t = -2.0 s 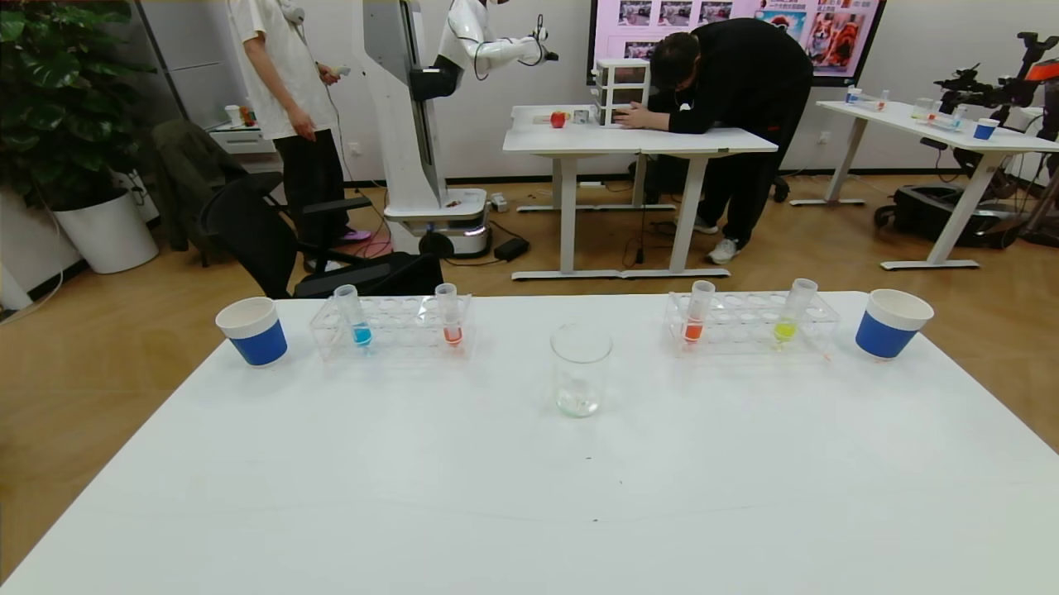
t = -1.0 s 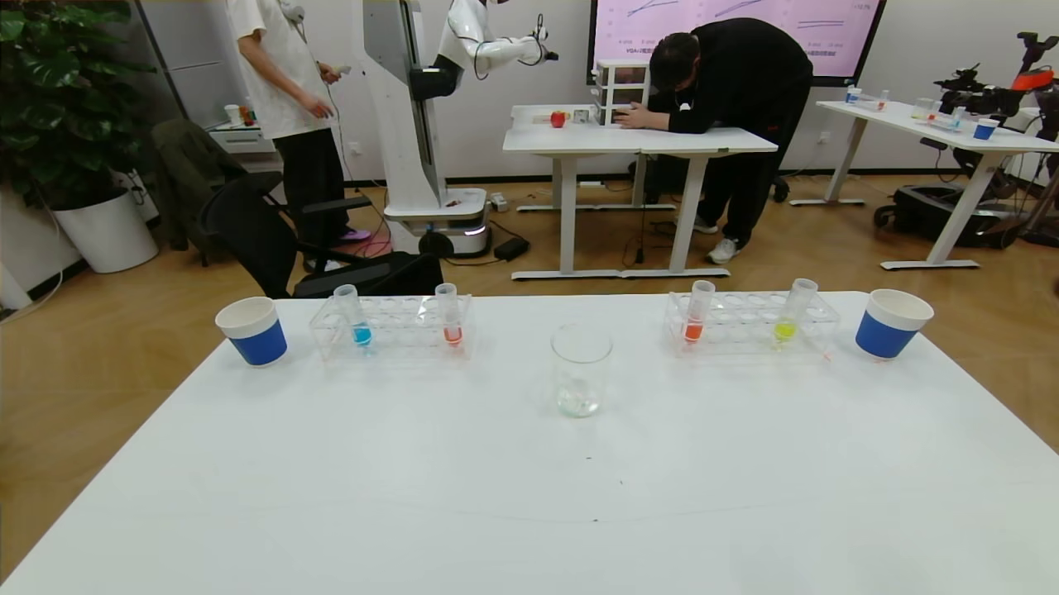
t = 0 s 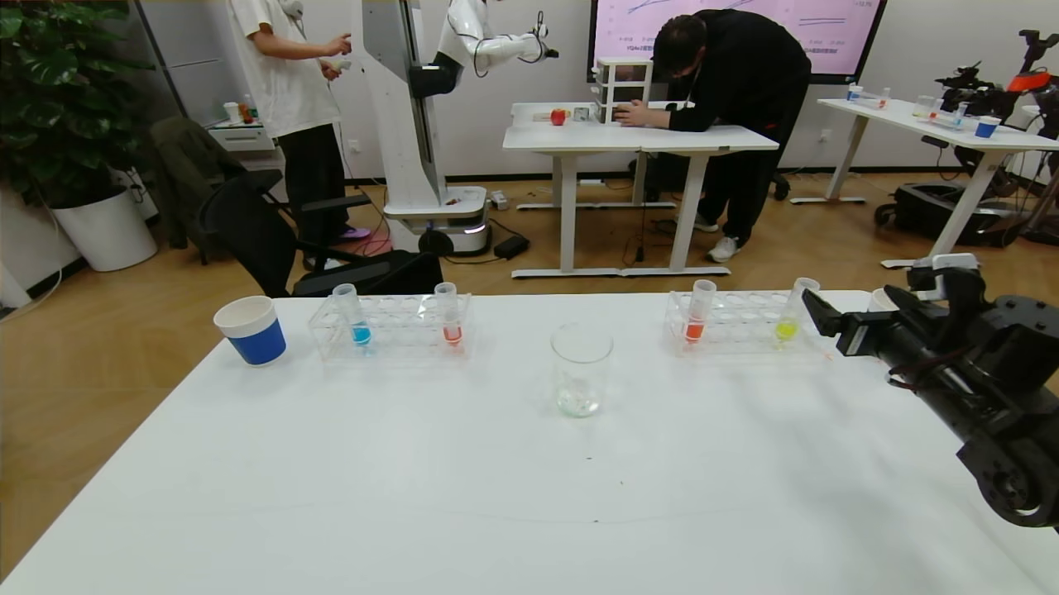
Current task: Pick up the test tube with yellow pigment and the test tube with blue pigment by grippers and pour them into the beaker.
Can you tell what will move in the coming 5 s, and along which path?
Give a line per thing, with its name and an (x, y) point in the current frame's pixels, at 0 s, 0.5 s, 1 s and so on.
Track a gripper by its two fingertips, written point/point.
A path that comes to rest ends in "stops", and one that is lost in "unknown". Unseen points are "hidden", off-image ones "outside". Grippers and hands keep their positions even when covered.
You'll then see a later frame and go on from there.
test tube with yellow pigment: (794, 312) (794, 312) (794, 312) (796, 310) (803, 299) (812, 285) (825, 255) (766, 240) (680, 236) (635, 260) (623, 273)
right gripper: (804, 293)/(887, 286) (781, 311)/(856, 308) (770, 294)/(840, 291) (765, 285)/(828, 284) (781, 275)/(825, 274) (796, 260)/(825, 260) (808, 232)/(839, 230) (743, 217)/(774, 214) (654, 223)/(687, 215) (604, 256)/(632, 243) (591, 275)/(610, 252)

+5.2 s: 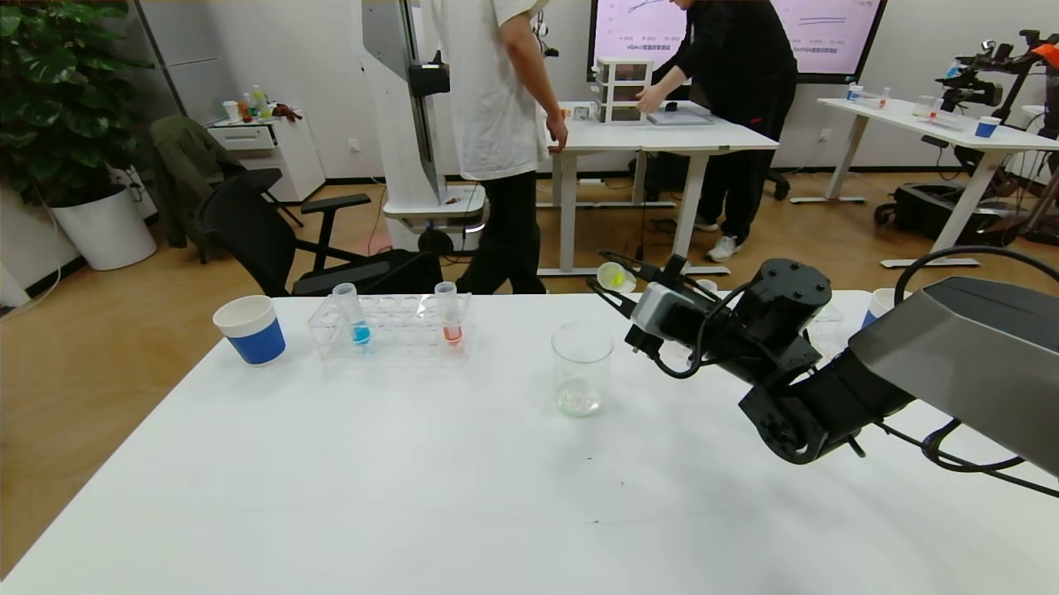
test tube with yellow pigment: (619, 278) (608, 282) (605, 288) (607, 285) (610, 281) (613, 277) (615, 275) (621, 273) (650, 257) (682, 249) (773, 309)
right gripper: (587, 283)/(602, 255) (583, 292)/(593, 260) (576, 297)/(584, 269) (579, 294)/(583, 268) (582, 292)/(585, 267) (584, 290)/(587, 266) (585, 290)/(587, 269) (591, 284)/(596, 267) (620, 248)/(641, 237) (652, 221)/(689, 216) (743, 280)/(785, 274)

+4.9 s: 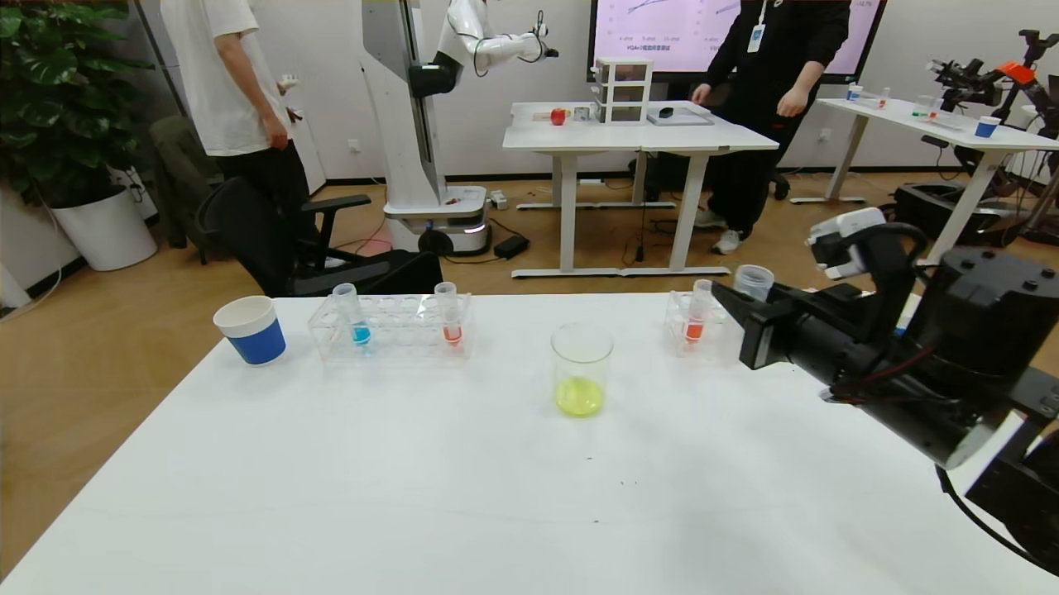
test tube with yellow pigment: (741, 314) (863, 291) (959, 263) (949, 264) (931, 277) (910, 297) (892, 311) stops
right gripper: (712, 286)/(753, 279) (835, 262)/(876, 258) (933, 234)/(970, 234) (927, 239)/(960, 239) (912, 254)/(942, 254) (893, 270)/(925, 270) (865, 274)/(932, 271) (845, 240)/(916, 238) (831, 179)/(911, 173) outside outside

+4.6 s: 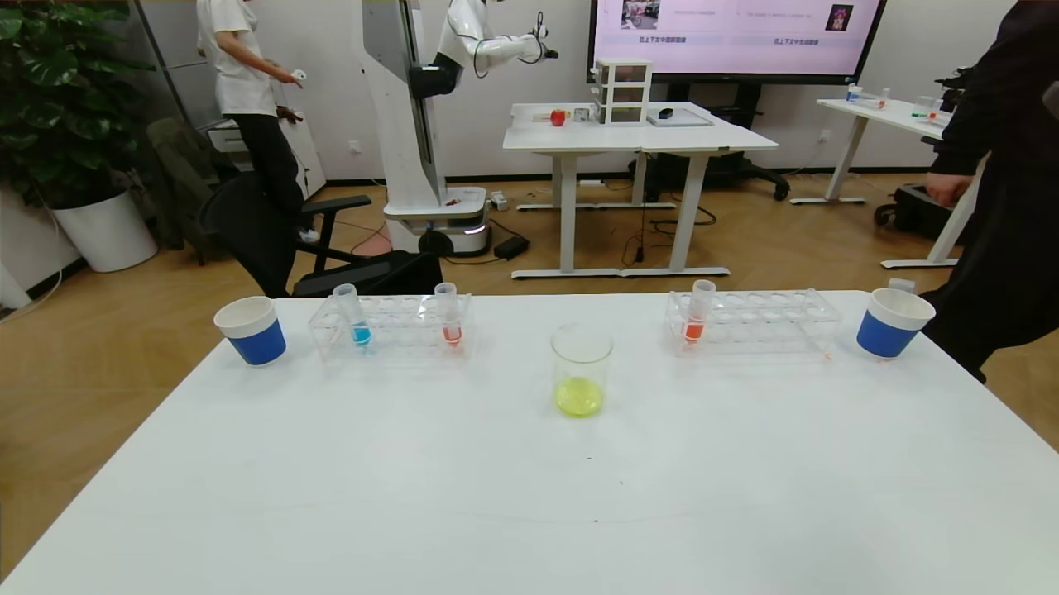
left gripper: outside outside outside outside outside outside outside outside (164, 268)/(271, 271) (246, 287)/(334, 290) (292, 313)/(366, 314)

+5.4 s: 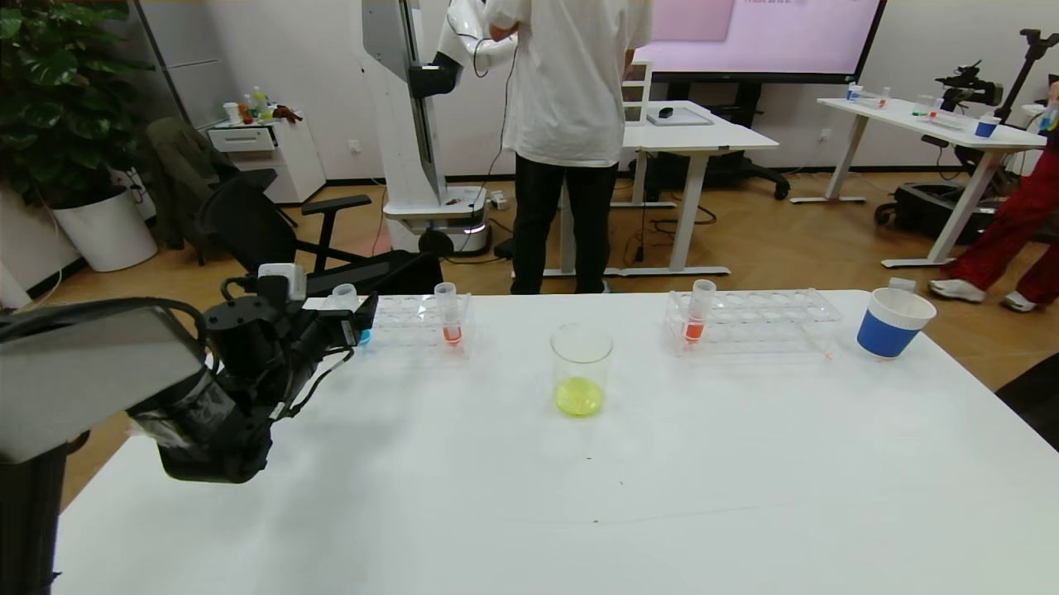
test tube with blue pigment: (352, 317) (352, 317) (352, 317) (352, 317) (352, 315) (346, 297) (344, 266) (405, 246) (502, 230) (567, 248) (576, 267)
left gripper: (308, 294)/(376, 294) (317, 292)/(380, 294) (315, 285)/(379, 287) (323, 287)/(373, 288) (335, 290)/(360, 290) (330, 271)/(355, 271) (328, 240)/(355, 239) (392, 220)/(421, 223) (494, 207)/(524, 217) (571, 228)/(592, 248) (586, 247)/(597, 278)

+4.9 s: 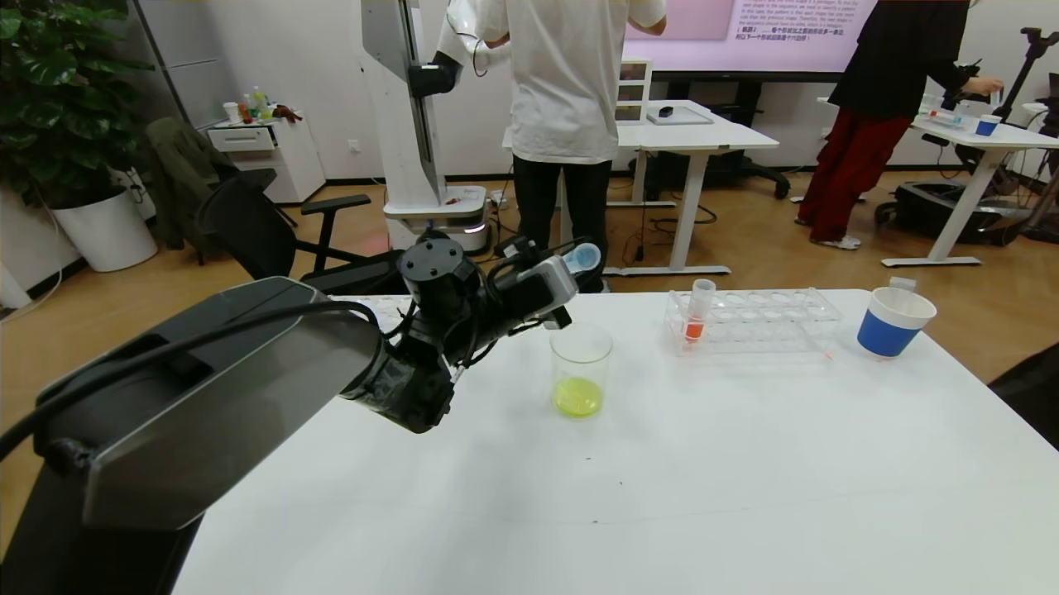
test tube with blue pigment: (576, 261) (577, 281) (572, 287) (563, 288) (558, 287) (559, 289) (560, 291) (563, 294) (563, 294) (543, 258) (501, 238)
left gripper: (584, 240)/(596, 271) (592, 266)/(599, 296) (589, 276)/(589, 308) (583, 279)/(580, 310) (578, 279)/(574, 310) (579, 284)/(573, 314) (581, 288)/(573, 318) (586, 293)/(577, 322) (586, 293)/(577, 322) (553, 238)/(564, 264) (496, 218)/(522, 231)

